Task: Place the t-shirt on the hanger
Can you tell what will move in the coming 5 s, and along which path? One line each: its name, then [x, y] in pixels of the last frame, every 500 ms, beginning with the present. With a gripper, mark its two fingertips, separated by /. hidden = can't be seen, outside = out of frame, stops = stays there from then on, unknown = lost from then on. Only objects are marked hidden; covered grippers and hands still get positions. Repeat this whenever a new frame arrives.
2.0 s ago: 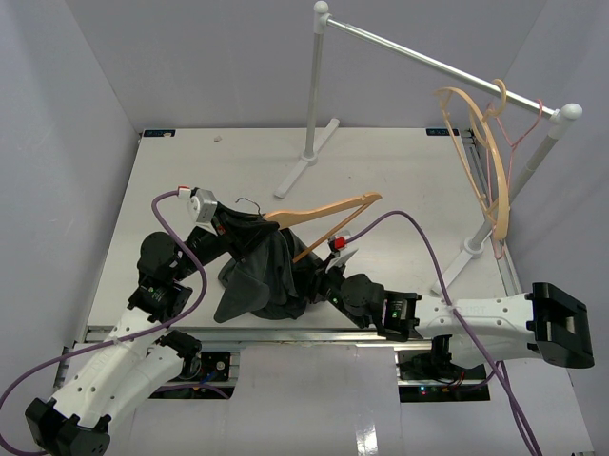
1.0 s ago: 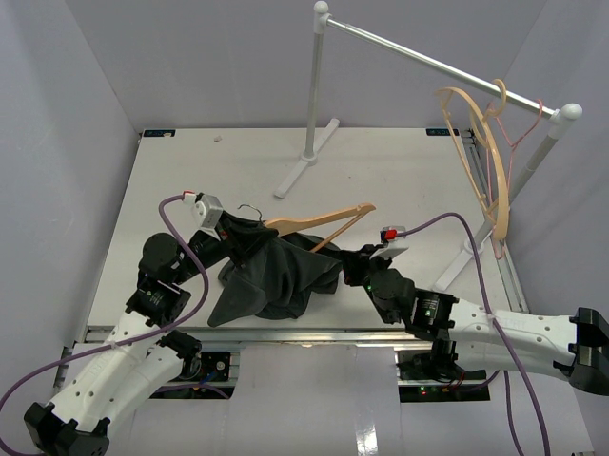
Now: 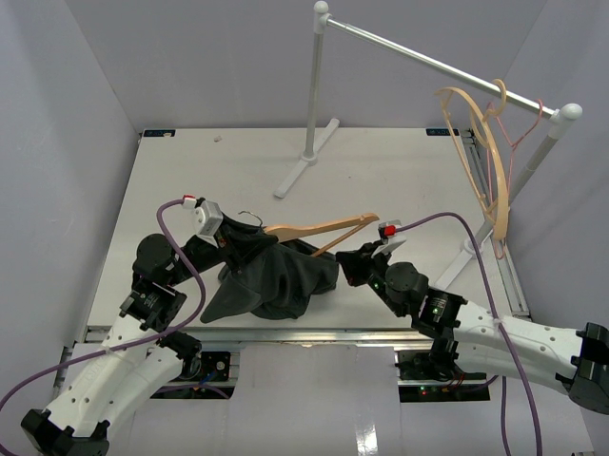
dark gray t-shirt: [271, 279] [269, 279] [268, 278] [269, 280] [278, 281] [287, 280] [291, 277] [298, 271] [300, 265] [301, 267] [311, 279]
wooden hanger with metal hook: [288, 238] [288, 237] [288, 237] [288, 239] [289, 245] [290, 247] [292, 247] [294, 241] [295, 234] [298, 235] [304, 254]
robot's left gripper: [275, 232]/[277, 234] [276, 230]/[277, 233] [276, 230]/[278, 233] [277, 231]/[278, 234] [277, 238]/[279, 241] [274, 247]/[276, 250] [274, 250]/[275, 253] [274, 244]/[275, 247] [276, 236]/[277, 239] [286, 235]/[288, 237] [295, 250]/[295, 253]
robot's right gripper: [337, 252]/[337, 252] [318, 263]/[324, 260] [312, 272]/[321, 266] [324, 266]/[324, 266] [360, 234]/[360, 234] [368, 228]/[368, 228] [376, 220]/[376, 220] [383, 216]/[383, 216] [382, 209]/[382, 209] [337, 229]/[338, 229] [316, 249]/[325, 233]

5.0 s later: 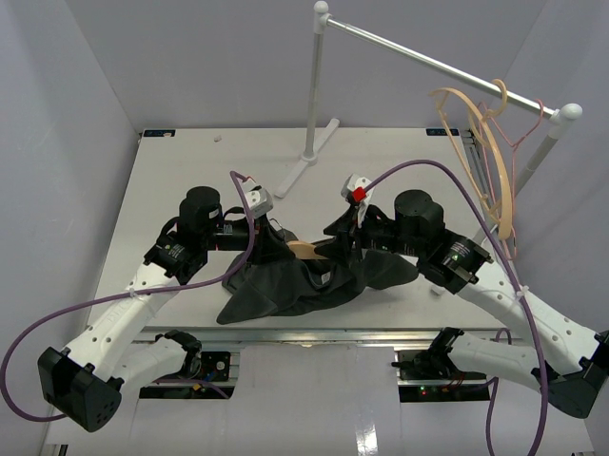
dark gray t-shirt: [312, 280] [317, 282] [322, 286] [327, 284] [327, 282] [326, 283] [333, 279] [333, 280] [329, 289] [327, 292] [297, 273]
wooden hanger with metal hook: [304, 256] [306, 257] [306, 257] [324, 251] [326, 249] [326, 249] [323, 222] [318, 217] [304, 236] [298, 244] [293, 220]
robot's left gripper: [295, 252]/[295, 254] [296, 254]/[297, 256] [293, 241]/[297, 252] [280, 227]/[289, 238] [278, 228]/[278, 228] [263, 210]/[263, 210] [252, 179]/[269, 185] [269, 199]/[281, 212] [291, 217]/[295, 237] [297, 236]/[297, 243] [287, 216]/[290, 219]
robot's right gripper: [314, 249]/[322, 232] [296, 254]/[300, 242] [306, 249]/[307, 246] [325, 241]/[327, 238] [329, 239]/[331, 236] [334, 244]/[336, 241] [336, 197]/[338, 194] [329, 205]/[331, 202] [310, 232]/[312, 228] [304, 238]/[305, 234] [321, 215]/[337, 203]

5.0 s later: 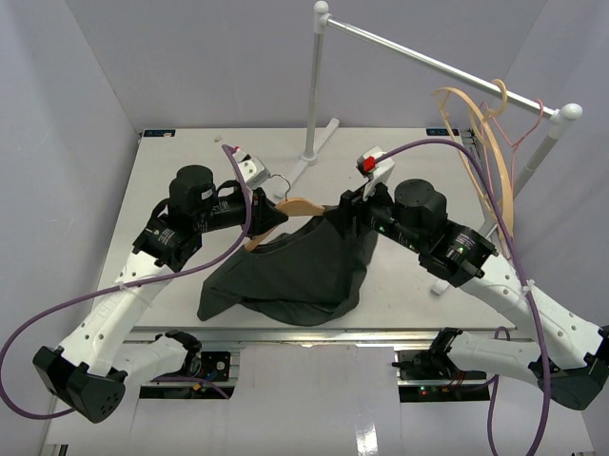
dark gray t-shirt: [295, 272] [284, 268] [285, 268] [285, 266] [286, 269] [291, 277] [294, 281] [292, 285] [297, 291] stops
wooden hanger with metal hook: [293, 219] [287, 210] [287, 210] [287, 212] [287, 219] [291, 236] [293, 243] [293, 248] [290, 257] stops
robot's left gripper: [286, 213]/[288, 216] [280, 205]/[283, 208] [280, 205]/[283, 208] [278, 206]/[281, 209] [282, 219]/[284, 222] [286, 233]/[288, 236] [290, 241]/[290, 245] [290, 245]/[291, 249] [284, 255]/[285, 259] [286, 252]/[286, 256] [288, 248]/[289, 253]
robot's right gripper: [323, 213]/[339, 201] [323, 205]/[334, 201] [317, 200]/[322, 199] [317, 190]/[317, 190] [306, 202]/[323, 191] [290, 216]/[300, 191] [276, 212]/[277, 209] [281, 221]/[285, 200] [316, 271]/[318, 240] [320, 274]/[320, 261] [321, 271]/[321, 266]

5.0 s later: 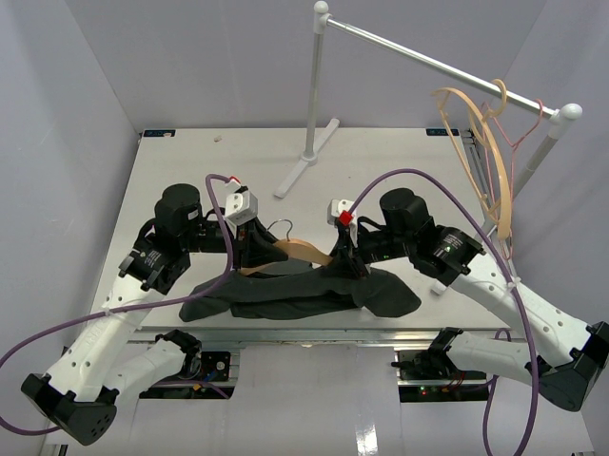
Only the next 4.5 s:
dark gray t-shirt: [301, 292] [315, 279] [340, 260] [338, 218] [328, 178] [334, 170] [339, 163] [342, 160] [342, 160] [341, 168]
wooden hanger with metal hook: [290, 256] [300, 229] [356, 189] [360, 124] [360, 78] [374, 70] [372, 71] [374, 74] [370, 76] [366, 80]
robot's left gripper: [288, 250]/[288, 254] [268, 202]/[288, 224] [255, 212]/[281, 220] [260, 236]/[284, 236] [272, 246]/[297, 249] [269, 247]/[294, 252] [269, 250]/[295, 255] [272, 251]/[297, 257] [276, 252]/[300, 258] [273, 245]/[297, 256]
robot's right gripper: [320, 272]/[321, 267] [329, 252]/[331, 249] [367, 224]/[371, 222] [369, 166]/[374, 165] [351, 112]/[356, 113] [357, 104]/[362, 106] [356, 102]/[361, 104] [358, 104]/[362, 105] [341, 104]/[367, 111] [355, 118]/[392, 122]

